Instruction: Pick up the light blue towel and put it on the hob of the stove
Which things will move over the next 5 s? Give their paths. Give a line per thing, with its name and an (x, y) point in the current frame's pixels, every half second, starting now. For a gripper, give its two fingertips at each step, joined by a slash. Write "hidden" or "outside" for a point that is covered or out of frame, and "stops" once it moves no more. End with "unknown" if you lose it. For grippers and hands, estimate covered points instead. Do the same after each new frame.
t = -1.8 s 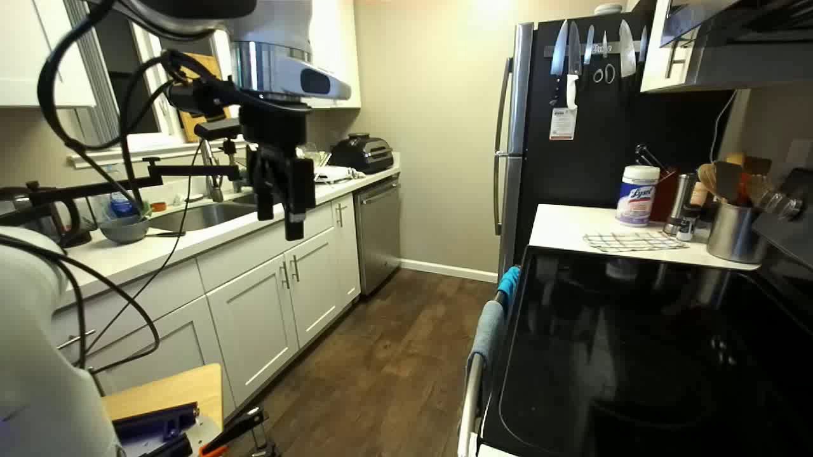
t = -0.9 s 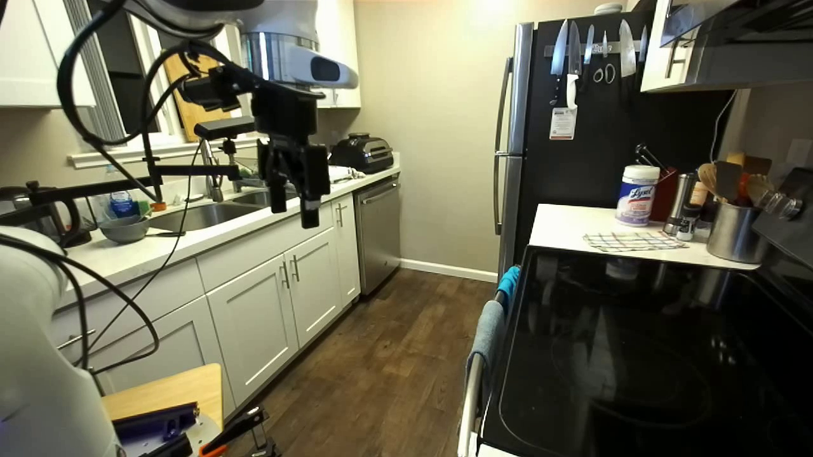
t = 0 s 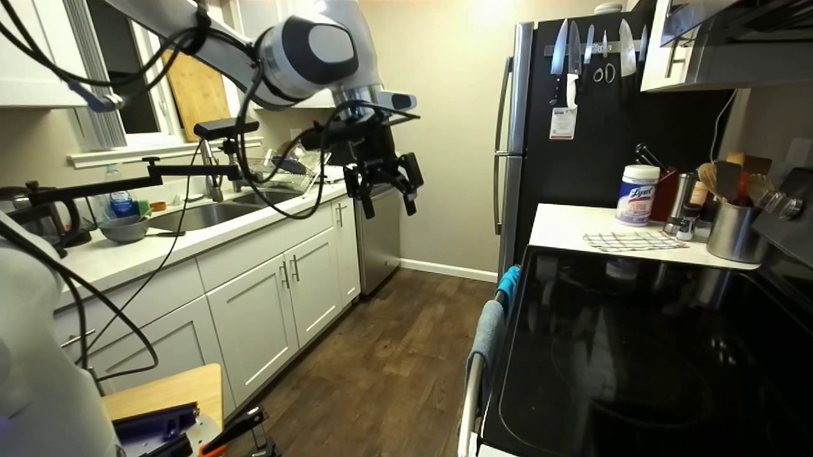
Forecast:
gripper: (410, 214)/(373, 217) (423, 252)/(386, 251) (432, 269)/(394, 266) (432, 269)/(395, 266) (460, 270)/(424, 271) (472, 286)/(437, 285) (477, 305)/(443, 304) (492, 303)/(458, 305) (493, 301)/(460, 302) (497, 296)/(464, 298) (509, 301)/(476, 305)

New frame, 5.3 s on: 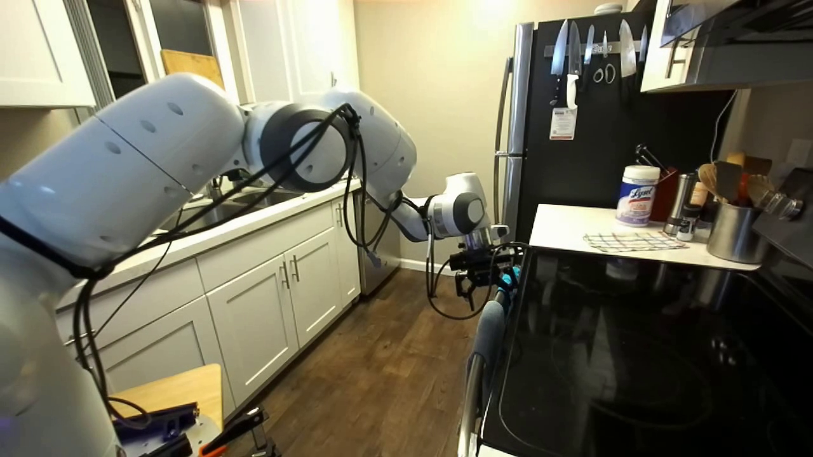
gripper: (509, 305)/(475, 309) (509, 302)/(476, 308) (504, 295)/(472, 302) (494, 298)/(462, 304) (496, 315)/(463, 317) (497, 321)/(465, 318) (504, 312)/(472, 311) (500, 313)/(469, 312) (482, 313)/(451, 312) (485, 328)/(453, 327) (495, 330)/(462, 332)

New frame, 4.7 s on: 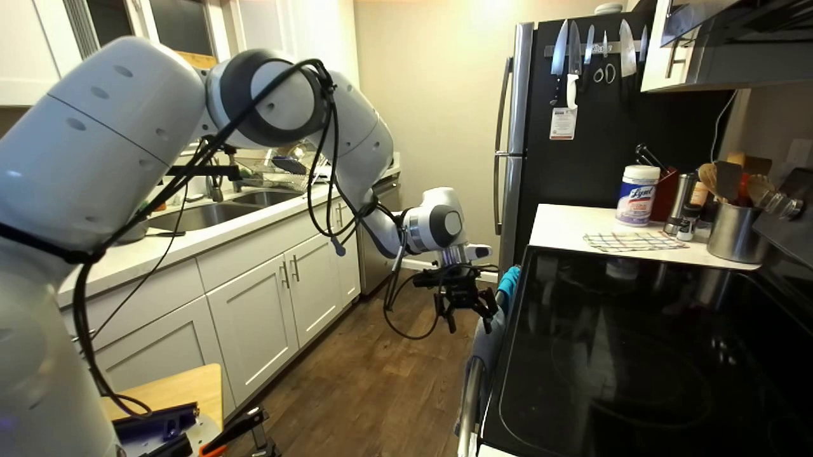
gripper: (488, 333)/(456, 332) (498, 327)/(465, 329) (499, 319)/(467, 321) (499, 320)/(467, 322) (499, 324)/(468, 325) (497, 327)/(480, 328) (502, 324)/(474, 325) (503, 315)/(471, 317) (496, 320)/(476, 321) (491, 318)/(484, 318) (490, 314)/(487, 314)

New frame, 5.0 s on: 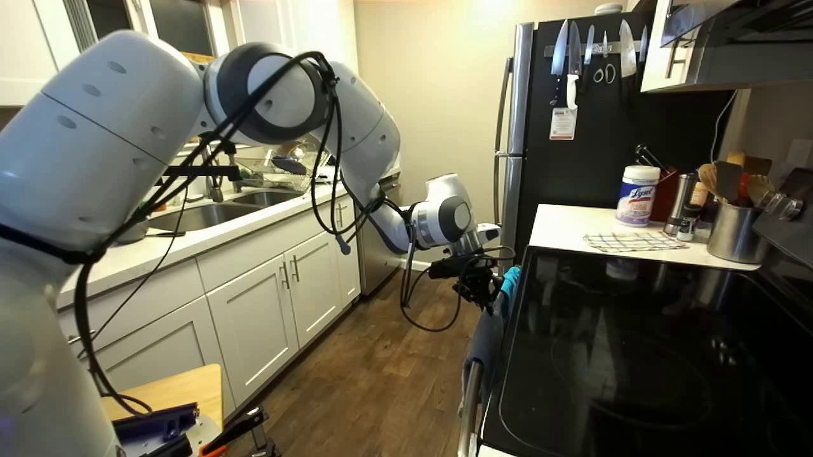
light blue towel: (484, 348) (485, 341) (489, 327) (502, 314) (522, 309) (547, 308) (571, 317) (594, 336) (614, 352) stops
gripper: (490, 314)/(487, 314) (503, 300)/(500, 300) (512, 281)/(508, 281) (537, 264)/(533, 265) (572, 262)/(567, 263) (606, 265)/(602, 266) (639, 268)/(634, 269) (672, 280)/(666, 281) (718, 303)/(693, 307) (716, 300)/(661, 307) (656, 275)/(603, 282)

